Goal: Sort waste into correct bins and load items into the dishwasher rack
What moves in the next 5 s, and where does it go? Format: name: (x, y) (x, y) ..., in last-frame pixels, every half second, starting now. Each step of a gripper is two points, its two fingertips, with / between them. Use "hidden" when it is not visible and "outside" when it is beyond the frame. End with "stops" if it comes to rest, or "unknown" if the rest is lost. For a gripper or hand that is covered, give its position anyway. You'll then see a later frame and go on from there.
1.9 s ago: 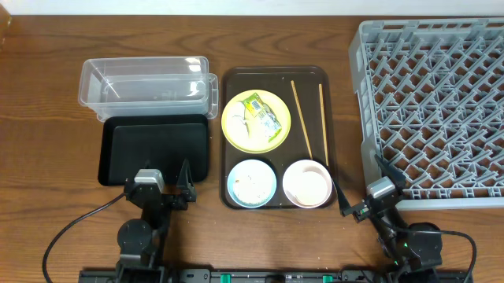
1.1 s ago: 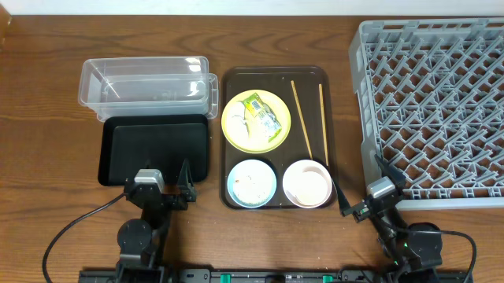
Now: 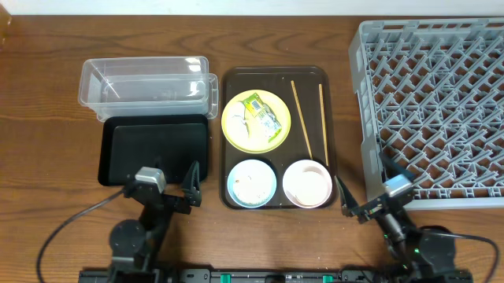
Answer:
crumpled white napkin: (237, 120) (237, 120) (237, 120) (237, 120) hidden hidden (184, 94) stops
green snack wrapper: (262, 116) (262, 116) (262, 116) (262, 116) (262, 116) (262, 116) (262, 116) (262, 116) (263, 117) (262, 119) (230, 109)
robot's left gripper: (161, 158)/(195, 162) (172, 135)/(207, 132) (207, 110)/(236, 104) (224, 123)/(251, 121) (236, 131)/(246, 130) (225, 100)/(225, 99) (165, 78)/(186, 71) (237, 92)/(258, 90) (252, 119)/(268, 116) (256, 125)/(268, 122) (255, 115)/(256, 115)
robot's right gripper: (338, 176)/(378, 155) (339, 142)/(381, 128) (327, 126)/(366, 118) (329, 123)/(365, 122) (329, 123)/(365, 123) (329, 123)/(365, 123) (329, 123)/(365, 123) (329, 126)/(366, 127) (329, 131)/(367, 132) (330, 134)/(366, 135) (330, 135)/(367, 136)

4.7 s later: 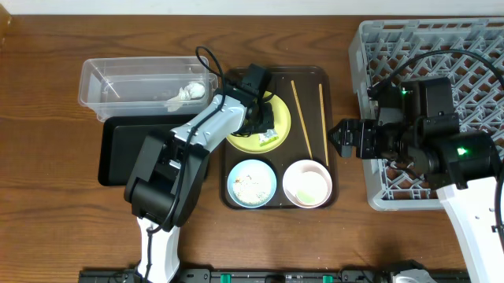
green snack wrapper: (261, 120) (209, 102) (178, 91) (175, 96) (175, 96) (175, 96) hidden hidden hidden hidden hidden
white cup: (309, 186) (309, 186) (309, 186) (309, 186) (309, 186) (310, 187) (291, 139) (285, 110) (295, 109) (326, 114) (415, 144)
robot's left gripper: (261, 127)/(262, 127) (226, 80)/(227, 80) (171, 83)/(196, 73) (236, 128)/(261, 131) (286, 172)/(305, 180) (296, 187)/(297, 187) (267, 128)/(268, 128) (264, 118)/(264, 118) stops
robot's right gripper: (330, 135)/(367, 136) (330, 136)/(367, 137) (329, 135)/(368, 137) (353, 125)/(393, 137) (378, 133)/(417, 154) (378, 133)/(417, 154) (340, 125)/(372, 124) (299, 139)/(307, 108) (279, 135)/(286, 111) (331, 116)/(346, 109) (413, 141)/(438, 155)

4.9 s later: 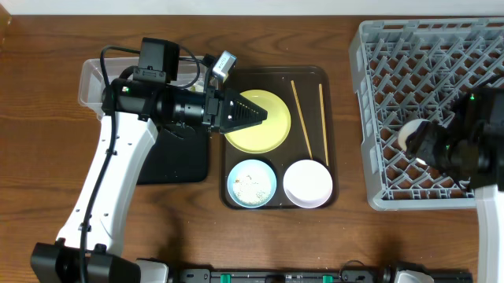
white cup: (417, 141) (404, 156) (395, 157) stops
light blue bowl: (252, 183) (252, 183) (252, 183) (252, 183) (252, 183) (252, 183) (252, 183) (252, 183) (252, 183) (252, 182) (238, 169)
leftover rice: (251, 186) (251, 186) (251, 186) (251, 186) (251, 186) (251, 186) (251, 186) (251, 186) (251, 186) (251, 185) (238, 172)
robot's left gripper: (262, 121)/(266, 115) (259, 124)/(265, 118) (254, 131)/(268, 127) (249, 166)/(270, 166) (254, 159)/(276, 160) (233, 130)/(271, 134) (202, 144)/(246, 150) (211, 140)/(255, 145) (250, 159)/(277, 153) (271, 178)/(277, 176) (266, 171)/(267, 170)
robot's right gripper: (410, 140)/(436, 154) (398, 148)/(427, 163) (386, 130)/(422, 150) stops

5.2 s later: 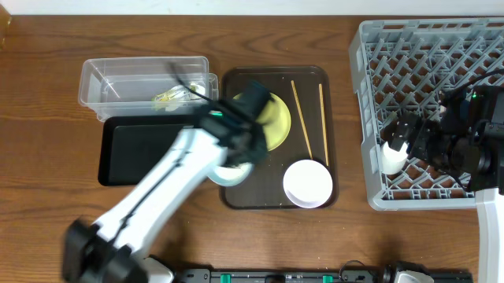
light blue bowl: (229, 161) (198, 146) (182, 135) (180, 132) (182, 132) (182, 134) (192, 138) (237, 167) (255, 173) stops
leftover rice: (229, 164) (192, 155) (171, 155) stops
robot's left gripper: (253, 156)/(254, 156) (190, 128)/(191, 127) (179, 123)/(179, 122) (179, 122)/(179, 122) (180, 123)/(180, 123) (181, 127)/(181, 127) (193, 132)/(194, 132) (249, 163)/(251, 163) (257, 169)/(261, 169) (234, 139)/(270, 135) (172, 114)/(217, 108)

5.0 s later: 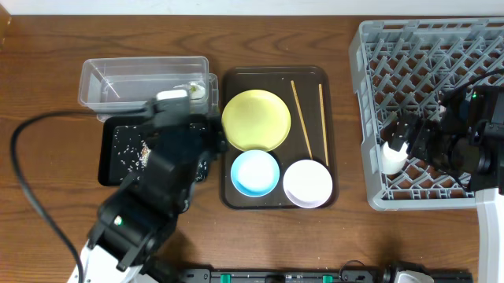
wooden chopstick: (302, 119) (302, 119) (302, 119) (302, 119) (302, 119) (302, 119) (302, 119) (302, 119) (338, 92) hidden hidden
robot's left gripper: (172, 114)/(217, 108) (135, 150)/(170, 137) (124, 164)/(159, 152) (130, 168)/(164, 156) stops
robot's right gripper: (387, 130)/(425, 148) (387, 130)/(425, 148) (387, 130)/(425, 148) (387, 130)/(425, 148) (387, 130)/(425, 148) (368, 108)/(397, 120) (304, 122)/(333, 122) (302, 132)/(310, 132) (334, 113)/(334, 113) (394, 86)/(394, 86) (348, 98)/(370, 96)

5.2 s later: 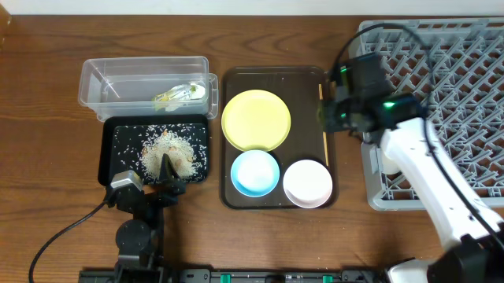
wooden chopstick: (324, 125) (324, 125) (318, 123) (357, 95) (381, 79) hidden (375, 97) stops
pale pink bowl: (308, 183) (308, 183) (308, 183) (308, 183) (308, 183) (308, 183) (327, 168) (375, 130) (422, 91) (420, 94) (418, 97)
robot's right gripper: (322, 113)/(340, 111) (314, 133)/(328, 133) (322, 139)/(322, 139) (387, 73)/(387, 73) (369, 97)/(384, 97) (322, 159)/(336, 156) (329, 184)/(332, 184) (355, 163)/(355, 163) (458, 108)/(458, 108) (454, 116)/(454, 116) (431, 112)/(431, 112)

